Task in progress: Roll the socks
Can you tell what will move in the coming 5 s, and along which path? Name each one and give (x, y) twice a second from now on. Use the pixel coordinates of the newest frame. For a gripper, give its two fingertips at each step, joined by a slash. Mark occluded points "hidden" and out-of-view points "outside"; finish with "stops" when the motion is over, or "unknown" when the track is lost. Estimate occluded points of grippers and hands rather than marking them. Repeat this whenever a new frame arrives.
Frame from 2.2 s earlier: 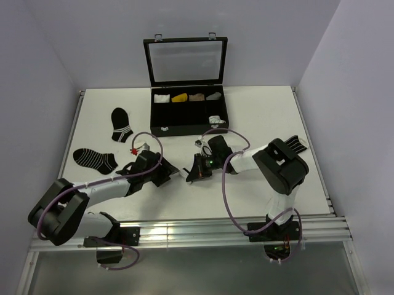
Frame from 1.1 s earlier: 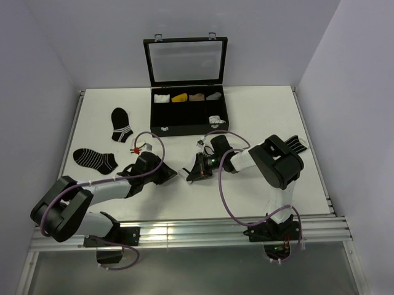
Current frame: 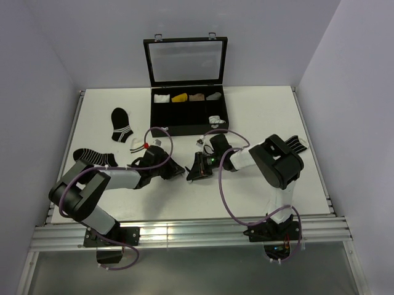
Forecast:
robot's left gripper: (183, 171)/(184, 170) (183, 170)/(183, 169) (183, 170)/(184, 169) (183, 170)/(184, 169) (183, 170)/(184, 169) (183, 169)/(184, 169) (171, 175)/(180, 164) (168, 177)/(177, 167) (174, 178)/(181, 170) (181, 177)/(183, 175) (183, 173)/(183, 173)
robot's right gripper: (187, 178)/(188, 179) (187, 170)/(191, 168) (189, 176)/(189, 175) (189, 175)/(192, 173) (185, 180)/(189, 175) (186, 178)/(189, 175) (185, 179)/(185, 179) (184, 183)/(184, 183) (187, 182)/(187, 182) (187, 182)/(187, 182) (189, 174)/(193, 172)

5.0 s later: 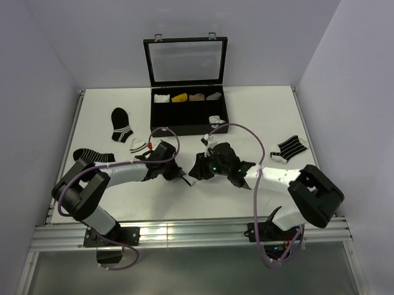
robot's left gripper: (183, 174)/(183, 174) (183, 173)/(183, 173) (184, 173)/(184, 173) (183, 172)/(183, 172) (171, 175)/(182, 165) (173, 175)/(183, 166) (180, 175)/(188, 168) (182, 174)/(190, 167) (183, 174)/(190, 167) (187, 172)/(188, 170) (188, 171)/(188, 171)
robot's right gripper: (189, 173)/(193, 172) (185, 181)/(191, 177) (183, 182)/(189, 178) (187, 178)/(187, 178) (191, 177)/(191, 177) (192, 177)/(192, 177) (192, 176)/(192, 176) (193, 176)/(193, 176) (194, 175)/(194, 175) (195, 175)/(195, 175) (197, 171)/(202, 170)

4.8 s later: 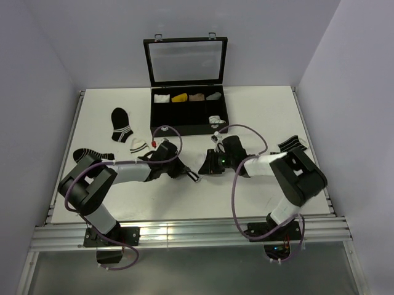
robot's left gripper: (189, 171)/(189, 171) (186, 171)/(186, 171) (186, 171)/(186, 171) (185, 171)/(185, 171) (171, 179)/(183, 170) (175, 177)/(185, 168) (183, 173)/(190, 167) (189, 170)/(190, 168) stops
robot's right gripper: (198, 172)/(201, 172) (192, 177)/(199, 172) (186, 181)/(193, 175) (190, 177)/(190, 177) (193, 175)/(193, 175) (196, 176)/(196, 176) (198, 175)/(198, 175) (197, 175)/(198, 175) (200, 170)/(205, 169) (193, 177)/(199, 173) (190, 180)/(197, 174)

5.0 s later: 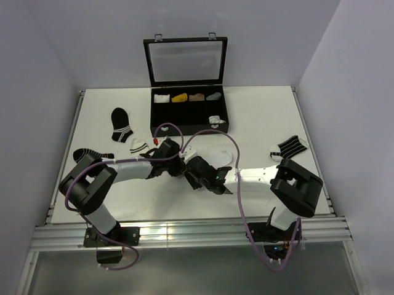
white sock with black cuff stripes: (211, 162) (207, 163) (203, 164) (201, 165) (200, 165) (201, 165) (202, 164) (202, 164) (200, 165) stops
robot's left gripper: (188, 170)/(189, 169) (185, 170)/(186, 169) (170, 176)/(181, 168) (175, 177)/(184, 169) (181, 174)/(183, 172) (182, 173)/(184, 172) (183, 173)/(185, 172) (182, 173)/(184, 171) (172, 178)/(182, 170) (168, 177)/(178, 168) (175, 177)/(183, 170)
robot's right gripper: (190, 180)/(197, 174) (192, 176)/(192, 176) (189, 177)/(189, 177) (187, 178)/(187, 178) (187, 178)/(188, 178) (189, 175)/(195, 171) (187, 182)/(193, 176) (189, 178)/(191, 176) (189, 178)/(189, 178) (192, 176)/(192, 176) (193, 176)/(193, 176)

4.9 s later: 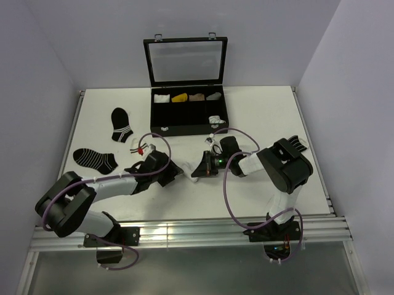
robot's left gripper: (174, 177)/(182, 170) (178, 174)/(185, 168) (184, 170)/(187, 168) (187, 170)/(189, 168) (187, 171)/(190, 169) (184, 173)/(187, 170) (179, 175)/(187, 168) (186, 162)/(195, 158) (199, 156)/(206, 156) (202, 156)/(209, 157) (205, 155)/(210, 157)
robot's right gripper: (192, 176)/(192, 176) (193, 176)/(193, 176) (193, 175)/(194, 175) (196, 171)/(201, 169) (191, 174)/(197, 170) (191, 176)/(194, 174) stops

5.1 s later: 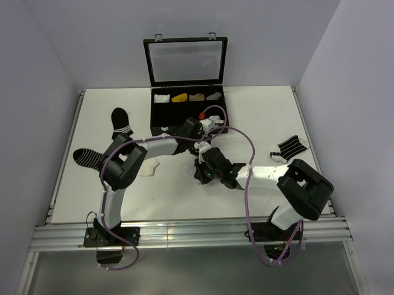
robot's left gripper: (205, 155)/(210, 158) (203, 157)/(207, 158) (203, 161)/(207, 163) (207, 161)/(207, 161) (204, 158)/(204, 158) (196, 155)/(196, 155) (190, 154)/(193, 154) (164, 160)/(176, 154) (176, 174)/(186, 166) (185, 170)/(190, 166) (186, 168)/(187, 167)
robot's right gripper: (196, 176)/(196, 176) (196, 176)/(196, 176) (196, 176)/(196, 176) (196, 176)/(196, 176) (197, 177)/(197, 177) (198, 176)/(198, 176) (195, 174)/(195, 174) (196, 174)/(196, 174) (196, 174)/(196, 174) (196, 174)/(197, 174) (199, 172)/(204, 169)

